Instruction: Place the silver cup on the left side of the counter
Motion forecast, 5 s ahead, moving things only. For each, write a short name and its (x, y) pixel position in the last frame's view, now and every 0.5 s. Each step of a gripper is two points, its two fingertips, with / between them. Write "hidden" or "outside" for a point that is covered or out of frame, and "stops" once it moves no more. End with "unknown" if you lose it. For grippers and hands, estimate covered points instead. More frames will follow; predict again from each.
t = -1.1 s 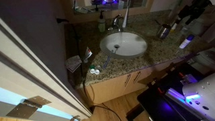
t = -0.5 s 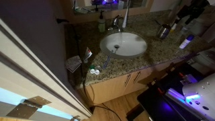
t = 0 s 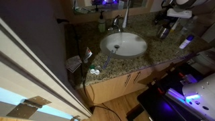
silver cup: (164, 32) (164, 32) (163, 32) (161, 31) (157, 22) (149, 22) (134, 22) (124, 21) (110, 25) (104, 29) (94, 35)
black robot gripper: (157, 27)/(166, 29) (156, 28)/(165, 31) (159, 28)/(163, 30) (159, 28)/(161, 29) (155, 18)/(156, 19) (146, 17)/(148, 18) (130, 17)/(132, 17) (120, 16)/(122, 16) (105, 21)/(107, 21) (100, 26)/(101, 26) (89, 32)/(91, 32)

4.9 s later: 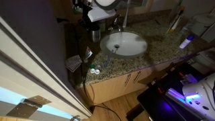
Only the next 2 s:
silver cup: (94, 34) (93, 39) (92, 40) (91, 41) (90, 42)
black robot gripper: (89, 31)/(91, 31) (87, 36)/(89, 36) (83, 34)/(88, 33) (78, 31)/(87, 31) (75, 30)/(86, 29)

